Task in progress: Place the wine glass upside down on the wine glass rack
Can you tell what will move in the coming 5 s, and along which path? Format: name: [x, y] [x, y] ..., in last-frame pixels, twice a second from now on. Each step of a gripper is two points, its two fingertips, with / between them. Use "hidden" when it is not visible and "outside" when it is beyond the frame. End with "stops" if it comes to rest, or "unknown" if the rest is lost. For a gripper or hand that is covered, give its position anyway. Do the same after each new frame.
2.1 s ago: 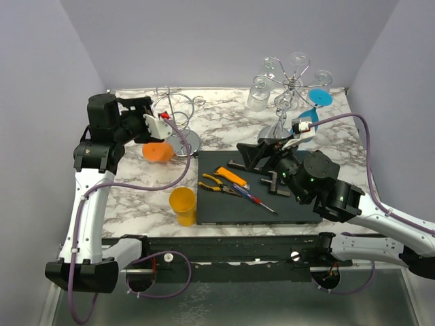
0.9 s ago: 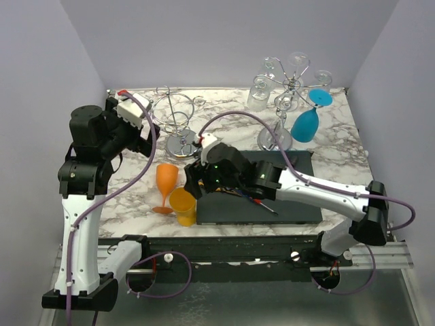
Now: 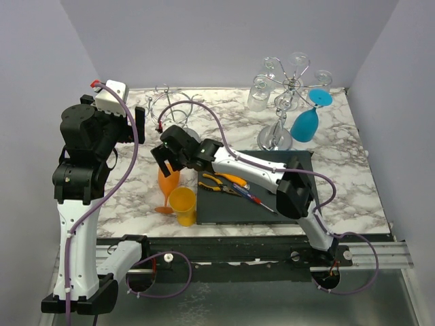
yellow wine glass: [184, 206] [184, 206] [184, 206] [184, 206] [184, 206] [182, 206] [183, 208] [183, 209] [183, 209] [184, 206] [192, 175]
robot's left gripper: [111, 111]/[143, 118] [110, 110]/[143, 118] [110, 110]/[143, 119] [115, 129]/[145, 139] [91, 103]/[127, 107] [70, 95]/[109, 91] [69, 96]/[109, 91] [76, 94]/[115, 92] [85, 96]/[123, 96] [92, 99]/[129, 102] [106, 103]/[140, 108]
robot's right gripper: [163, 169]/[180, 157] [158, 170]/[172, 158] [161, 179]/[173, 165] [163, 160]/[179, 147] [148, 179]/[159, 162] [151, 207]/[158, 189] [155, 205]/[161, 185] [166, 181]/[178, 162] [186, 202]/[197, 187] [193, 201]/[194, 199] [196, 165]/[196, 165]

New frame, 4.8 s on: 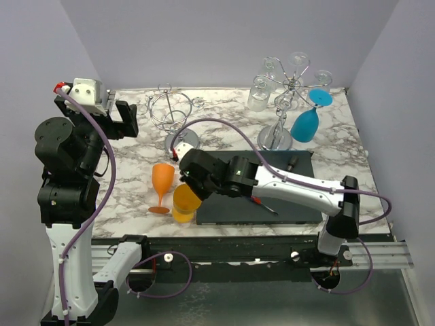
yellow wine glass: [186, 202] [202, 135] [198, 120] [193, 128] [181, 135] [136, 134] [127, 135] [133, 127] [136, 122] [138, 123] [140, 123]
robot's left gripper: [99, 100]/[135, 104] [121, 108]/[152, 114] [146, 114]/[171, 122] [158, 114]/[165, 119] [152, 112]/[153, 112] [121, 118]/[121, 118] [123, 113]/[124, 114] [129, 105]/[129, 106] [133, 103]/[133, 103] [135, 104]/[135, 105] [138, 104]/[138, 105]
robot's right gripper: [195, 187]/[195, 187] [225, 127]/[225, 127] [225, 115]/[225, 115] [216, 122]/[216, 122] [204, 143]/[221, 132] [224, 155]/[241, 146] [225, 163]/[241, 155] [229, 161]/[246, 153] stops

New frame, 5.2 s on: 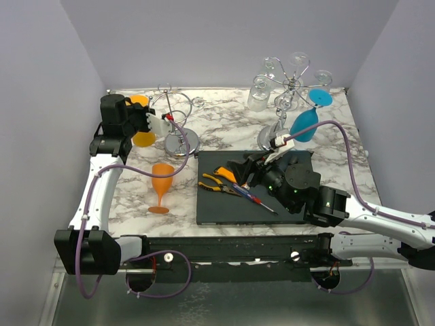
orange wine glass: [162, 185] [162, 185] [162, 185] [162, 185] [162, 185] [162, 185] [162, 185] [162, 185] [162, 185] [165, 183] [176, 164]
yellow wine glass: [141, 123] [145, 127] [146, 129] [148, 130] stops
robot's left gripper: [139, 105]/[139, 106] [142, 109]/[142, 110] [142, 111]/[142, 111] [144, 116]/[145, 123] [143, 111]/[148, 131] [128, 97]/[150, 123] [115, 99]/[147, 120] [112, 100]/[144, 120] [111, 100]/[144, 121] [112, 98]/[145, 120] [131, 93]/[160, 123]
robot's right gripper: [229, 159]/[244, 153] [229, 159]/[244, 153] [229, 159]/[244, 153] [230, 159]/[246, 154] [229, 161]/[248, 154] [200, 175]/[220, 165] [162, 206]/[179, 194] [153, 217]/[163, 203] [156, 217]/[161, 205] [159, 209]/[159, 209] [167, 180]/[167, 180]

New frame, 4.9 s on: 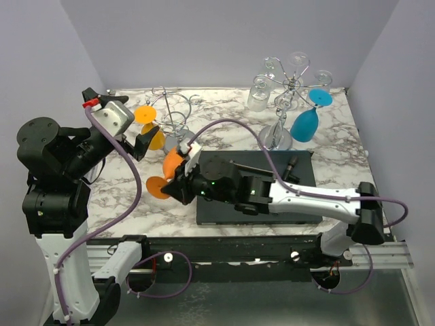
orange wine glass: [169, 170] [198, 142] [197, 141] [192, 145] [186, 149] [185, 145] [185, 141] [186, 139] [189, 138] stops
robot's left gripper: [129, 97]/[159, 125] [142, 115]/[164, 145] [157, 133]/[166, 156] [153, 116]/[166, 140] [151, 110]/[166, 134] [152, 110]/[166, 135] [152, 112]/[166, 136] [152, 112]/[167, 136] [152, 113]/[167, 138] stops
robot's right gripper: [163, 187]/[163, 187] [198, 137]/[198, 137] [193, 134]/[193, 134] [193, 134]/[193, 134] [184, 138]/[184, 138] [182, 134]/[182, 134] [184, 130]/[184, 130] [183, 128]/[183, 129] [181, 120]/[183, 125] [178, 115]/[186, 129] [177, 109]/[189, 126]

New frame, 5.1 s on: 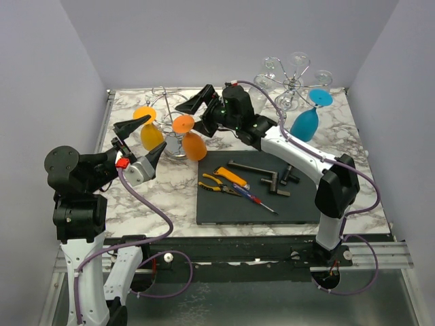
orange wine glass: [191, 139] [187, 140] [182, 143] [187, 144] stops
robot's left gripper: [152, 116]/[167, 141] [152, 116]/[167, 141] [152, 116]/[167, 141] [135, 96]/[161, 122] [115, 87]/[147, 100] [96, 79]/[129, 86] [81, 118]/[108, 116] [117, 161]/[138, 159] [147, 166]/[167, 168] [147, 163]/[167, 165] [142, 155]/[162, 155]
robot's right gripper: [177, 109]/[190, 125] [181, 107]/[197, 122] [175, 111]/[194, 122] [161, 127]/[187, 127] [267, 86]/[298, 89] [343, 61]/[368, 75] [350, 119]/[370, 135] [335, 159]/[354, 174] [330, 160]/[349, 173] [324, 159]/[345, 168] [319, 156]/[340, 162]

